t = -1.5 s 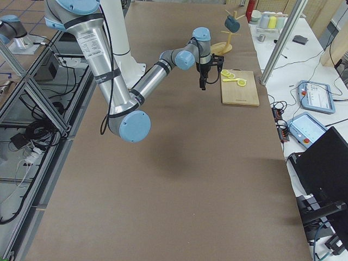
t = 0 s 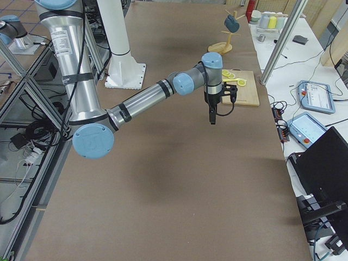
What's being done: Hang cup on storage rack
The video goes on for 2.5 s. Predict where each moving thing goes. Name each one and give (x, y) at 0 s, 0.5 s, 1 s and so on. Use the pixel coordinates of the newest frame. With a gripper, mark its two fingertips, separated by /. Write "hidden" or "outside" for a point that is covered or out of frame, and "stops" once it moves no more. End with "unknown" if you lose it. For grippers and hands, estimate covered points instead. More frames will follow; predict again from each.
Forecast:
robot's right gripper: (215, 114)/(214, 127) (216, 139)/(218, 155) (207, 156)/(208, 174) (203, 163)/(202, 183) stops

